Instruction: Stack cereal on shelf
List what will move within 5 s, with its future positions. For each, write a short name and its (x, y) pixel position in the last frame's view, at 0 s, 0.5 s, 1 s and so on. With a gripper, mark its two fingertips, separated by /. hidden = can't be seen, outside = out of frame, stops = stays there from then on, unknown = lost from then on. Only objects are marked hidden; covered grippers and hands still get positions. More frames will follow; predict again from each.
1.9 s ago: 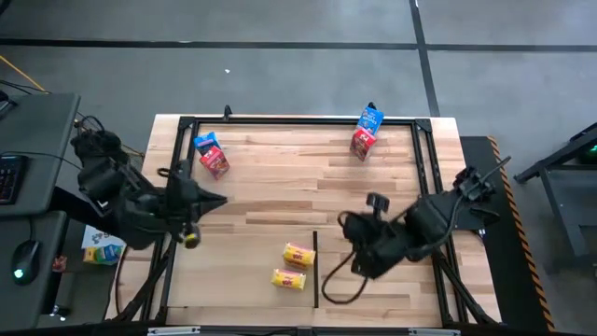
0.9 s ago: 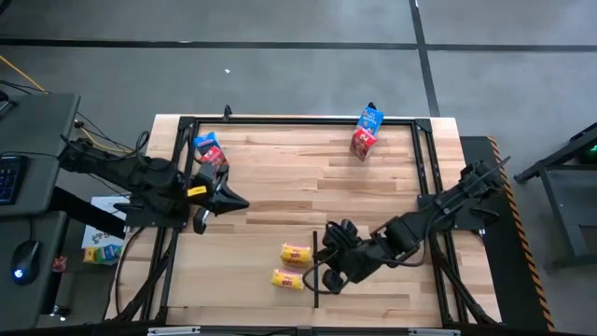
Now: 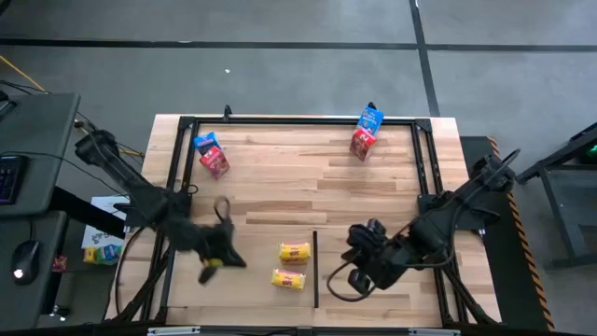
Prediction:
robot's left gripper: (246, 269)/(246, 269) (271, 284)/(271, 284) (275, 286)/(275, 286) (279, 286)/(279, 286) (248, 221)/(248, 221) (222, 174)/(222, 174) (223, 175)/(223, 175) (223, 159)/(223, 159) (225, 154)/(225, 154) stops
robot's right gripper: (342, 256)/(342, 256) (344, 253)/(344, 253) (345, 253)/(345, 253) (344, 252)/(344, 252) (339, 237)/(339, 237) (329, 177)/(329, 177) (353, 133)/(372, 126) (356, 129)/(374, 120) (357, 147)/(373, 136) (355, 146)/(371, 135) (359, 144)/(368, 138)

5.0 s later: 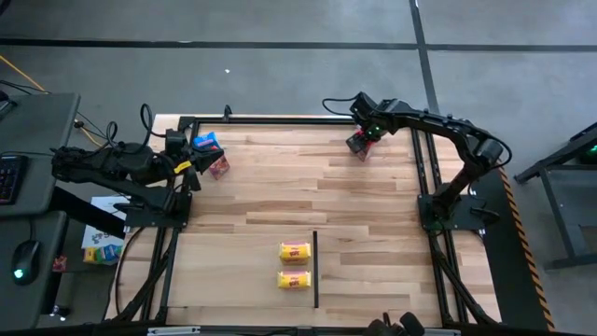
red cereal box: (361, 144) (336, 135) (273, 202) (262, 236) (259, 250) (260, 250) (259, 245) (256, 227) (252, 208) (245, 196) (236, 189)
robot's left gripper: (225, 152)/(225, 152) (225, 151)/(225, 151) (226, 154)/(226, 154) (225, 154)/(225, 154) (227, 159)/(227, 159) (222, 169)/(222, 169) (233, 167)/(227, 183) (241, 167)/(239, 188) (250, 184)/(247, 204) (250, 190)/(247, 203) (236, 185)/(235, 195)
robot's right gripper: (359, 144)/(368, 138) (339, 133)/(343, 129) (281, 199)/(283, 191) (262, 240)/(264, 231) (265, 250)/(266, 240) (267, 250)/(266, 240) (265, 245)/(266, 235) (258, 210)/(261, 201) (253, 201)/(256, 192) (254, 203)/(258, 192) (295, 195)/(303, 176)

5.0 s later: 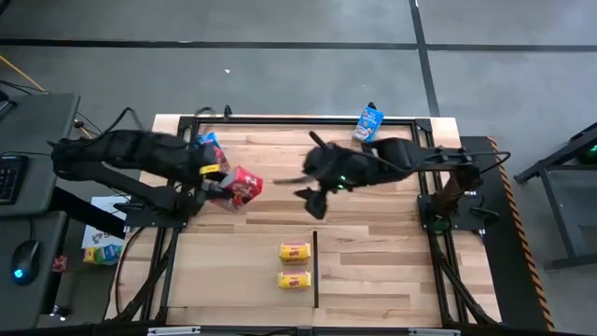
red cereal box: (236, 189) (246, 214) (255, 239) (260, 251) (262, 257) (261, 259) stops
robot's left gripper: (236, 185)/(235, 195) (247, 243)/(242, 251) (253, 235)/(254, 245) (258, 251)/(259, 263) (263, 255)/(263, 270) (256, 248)/(255, 267) (244, 249)/(239, 268) (245, 229)/(245, 230) (260, 246)/(260, 246) (255, 255)/(255, 255) (241, 222)/(241, 222)
robot's right gripper: (295, 195)/(303, 176) (341, 202)/(351, 183) (344, 188)/(355, 178) (343, 184)/(354, 175) (343, 182)/(355, 173) (343, 182)/(355, 173) (343, 182)/(355, 173) stops

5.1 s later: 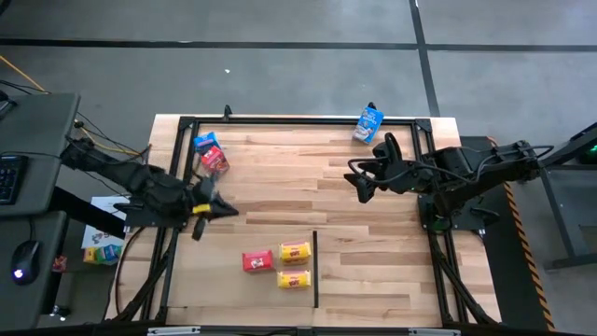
red cereal box: (215, 162) (215, 162) (215, 162) (215, 162) (215, 162) (215, 162) (215, 162) (214, 161) (214, 161) (215, 159) (228, 152)
robot's left gripper: (239, 213)/(239, 213) (243, 173)/(243, 173) (241, 148)/(244, 151) (232, 134)/(242, 139) (208, 146)/(220, 154) (205, 149)/(216, 158) (207, 150)/(218, 158) (210, 156)/(220, 165) (208, 157)/(218, 165) (212, 161)/(218, 165) (221, 149)/(225, 152)
robot's right gripper: (344, 176)/(357, 167) (347, 161)/(361, 156) (364, 151)/(381, 147) (357, 166)/(370, 158) (348, 166)/(361, 159) (345, 161)/(358, 156) (344, 160)/(357, 155) (345, 158)/(358, 153) stops

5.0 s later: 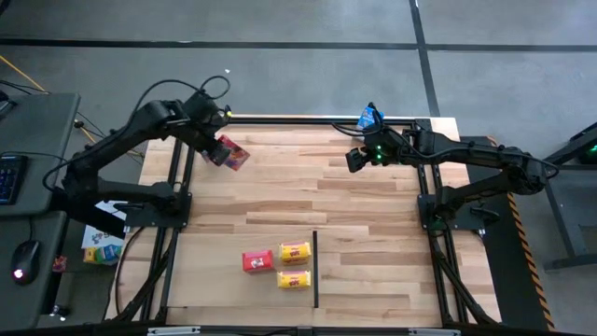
red cereal box: (228, 152) (241, 180) (253, 209) (257, 235) (251, 237) (246, 243) stops
robot's left gripper: (221, 149)/(225, 152) (226, 168)/(227, 174) (244, 205)/(245, 211) (247, 231)/(248, 237) (240, 230)/(241, 236) (236, 235)/(236, 243) (238, 233)/(237, 242) stops

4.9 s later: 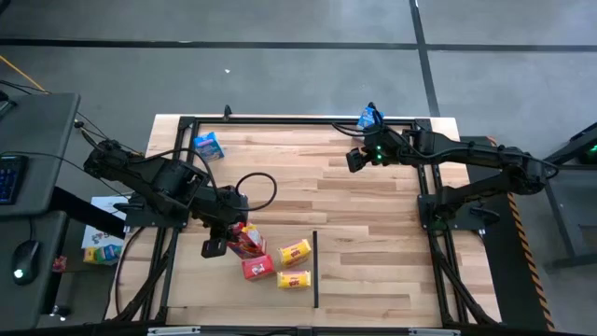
robot's left gripper: (239, 231)/(237, 241) (242, 229)/(240, 242) (247, 231)/(244, 246) (251, 225)/(246, 240) (235, 181)/(235, 182) (224, 218)/(224, 218) (231, 237)/(231, 237) (241, 244)/(241, 244) (230, 224)/(230, 224) (254, 189)/(254, 189) (268, 200)/(268, 200)
robot's right gripper: (347, 155)/(360, 150) (347, 153)/(361, 149) (347, 154)/(361, 149) (347, 154)/(361, 149) (347, 154)/(361, 149) (348, 155)/(362, 150) (348, 154)/(362, 149) (348, 154)/(362, 149) (348, 154)/(362, 149) (329, 188)/(335, 182) (342, 196)/(342, 196)

